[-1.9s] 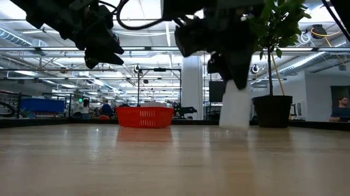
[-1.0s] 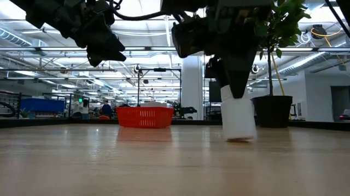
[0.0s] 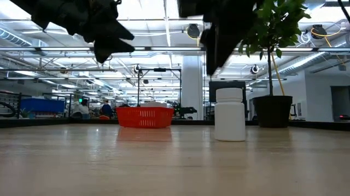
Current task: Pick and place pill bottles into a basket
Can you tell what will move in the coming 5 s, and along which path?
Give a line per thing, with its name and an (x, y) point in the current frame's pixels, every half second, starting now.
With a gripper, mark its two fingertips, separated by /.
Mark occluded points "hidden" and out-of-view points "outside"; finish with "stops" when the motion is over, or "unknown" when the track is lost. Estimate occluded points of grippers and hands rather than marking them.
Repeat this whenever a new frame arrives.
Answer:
white pill bottle: (230, 115) (230, 115) (230, 115) (230, 115) (230, 115) (230, 115) (229, 115) (206, 91) (164, 79) (144, 86) (142, 93)
robot's left gripper: (134, 48)/(133, 37) (165, 46)/(160, 26) (209, 74)/(213, 61) (218, 82)/(224, 71) (228, 86)/(236, 77) (228, 95)/(236, 89) (229, 95)/(234, 91) (208, 74)/(211, 70) (161, 61)/(164, 59) (136, 80)/(142, 78) (138, 84)/(143, 82)
robot's right gripper: (222, 69)/(213, 75) (215, 28)/(214, 37) (228, 20)/(226, 34) (229, 19)/(227, 34) (228, 18)/(227, 33) (229, 18)/(227, 33) (229, 18)/(227, 33) (230, 22)/(228, 37) stops

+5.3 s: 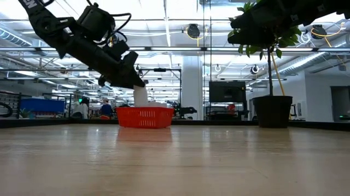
white pill bottle: (141, 97) (142, 108) (143, 113) stops
robot's left gripper: (140, 87)/(145, 85) (142, 97)/(147, 95) (143, 106)/(149, 105) (140, 98)/(150, 93) (100, 75)/(87, 59) (6, 77)/outside outside outside outside outside outside
robot's right gripper: (230, 22)/(227, 37) (230, 22)/(227, 37) (230, 22)/(227, 37) (230, 24)/(228, 38) (232, 24)/(228, 39) (233, 23)/(228, 36) (263, 13)/(255, 25) (279, 45)/(271, 55) (279, 50)/(271, 61) stops

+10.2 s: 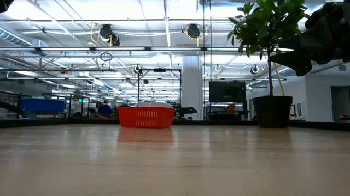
robot's left gripper: outside outside outside outside outside/(5, 108) outside outside outside outside outside outside

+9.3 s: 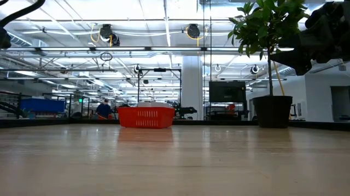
white pill bottle: hidden (42, 85) (57, 87) (67, 100) (60, 110) (47, 116) (34, 122) (28, 125) (28, 126) (26, 125) (18, 124)
robot's left gripper: outside (12, 125)/outside (82, 88)/(80, 83) (83, 104)/(80, 99) (65, 143)/(60, 132) outside outside (26, 157)/(11, 155) (42, 153)/(22, 143) (67, 142)/(50, 141) (44, 148)/(24, 141)

